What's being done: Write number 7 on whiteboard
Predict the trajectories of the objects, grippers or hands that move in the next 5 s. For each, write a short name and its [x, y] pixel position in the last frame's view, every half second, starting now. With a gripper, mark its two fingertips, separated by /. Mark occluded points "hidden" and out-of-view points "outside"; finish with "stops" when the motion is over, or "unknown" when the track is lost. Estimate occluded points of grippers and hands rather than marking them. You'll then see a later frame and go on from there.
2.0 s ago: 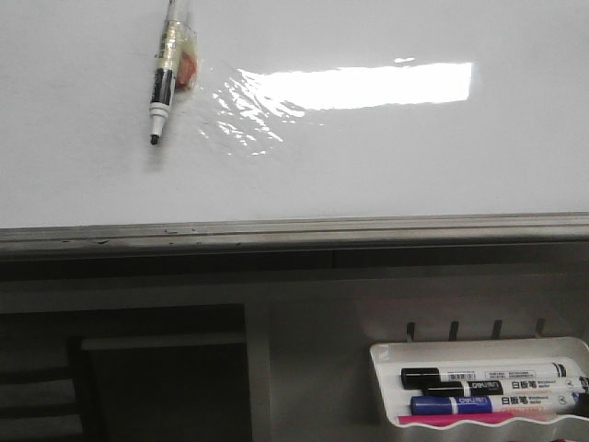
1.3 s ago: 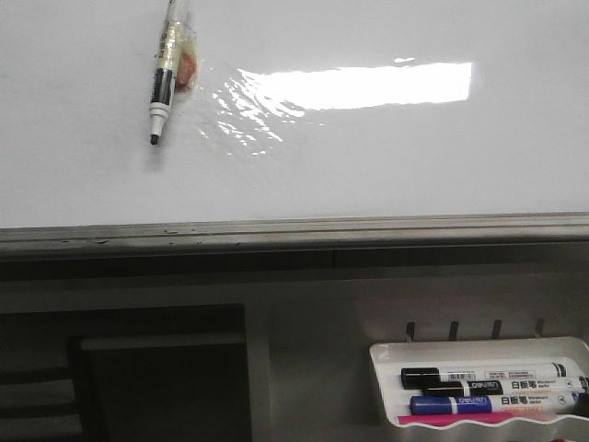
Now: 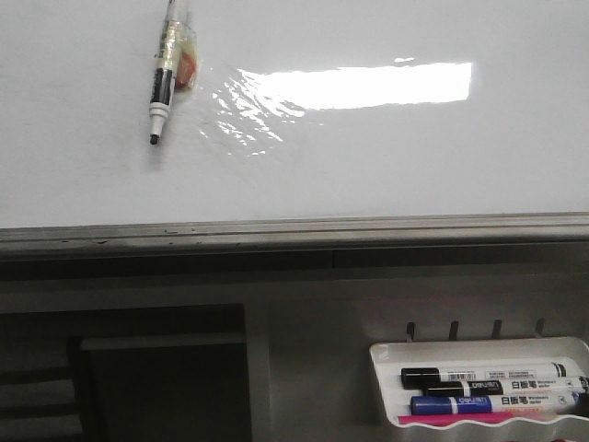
black marker with taped red magnet: [169, 53] [169, 53] [169, 53] [169, 53] [169, 53] [172, 54] [177, 55] [213, 66] [271, 83] [329, 100] [332, 99]
left gripper: outside outside outside outside [90, 51]/[22, 75] [124, 51]/[72, 84] [179, 51]/[154, 99] [222, 83]/[206, 117] [255, 135]/[237, 138] [288, 187]/[269, 158] [292, 182]/[271, 156]
right gripper: outside outside outside outside outside outside outside outside outside [477, 53]/[497, 66] [414, 52]/[439, 76]

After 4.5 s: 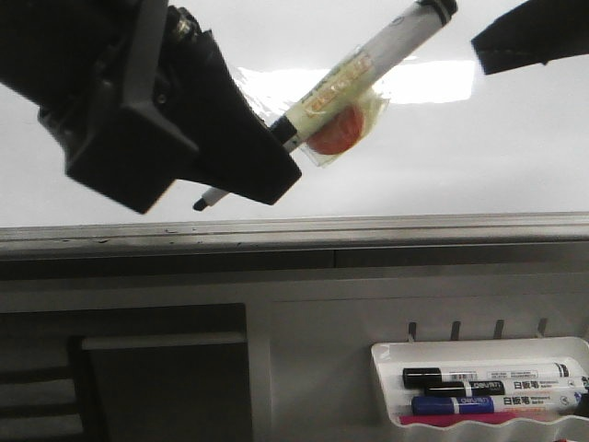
black marker with taped red magnet: [329, 100] [332, 99] [335, 99] [391, 69] [446, 0] [380, 7] [388, 11] [421, 10] [404, 34] [388, 58] [385, 63]
left gripper: [288, 187]/[269, 158] [292, 182]/[271, 156] [296, 177]/[273, 154] [222, 24]/[147, 11] [31, 5]/[5, 0] outside outside outside outside [270, 79]/[241, 74] [330, 116]/[295, 101]
right gripper: [477, 53]/[497, 66] [414, 52]/[439, 76] [351, 52]/[380, 86] [414, 28]/[441, 53] outside outside [381, 0]/[399, 11] outside outside [415, 15]/[445, 42] [414, 16]/[444, 44]

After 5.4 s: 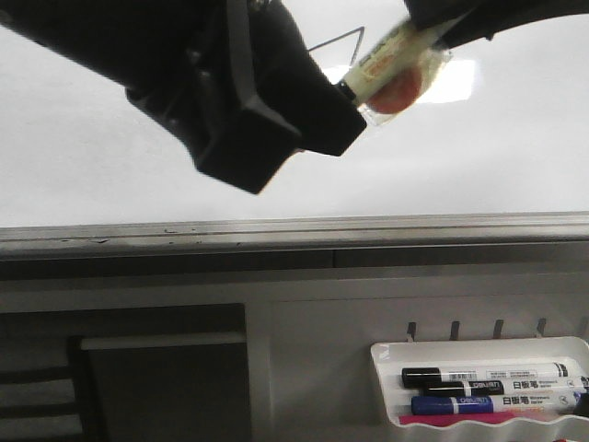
black marker with taped red magnet: [384, 63] [354, 36] [118, 11] [134, 28] [150, 45] stops
left gripper: [354, 138]/[326, 115] [343, 99]/[313, 81] [135, 60]/[107, 57] [179, 41]/[156, 73] [222, 22]/[204, 89] outside outside outside outside outside outside
right gripper: [413, 16]/[445, 43] [450, 44]/[466, 63] outside outside outside outside outside outside outside outside outside

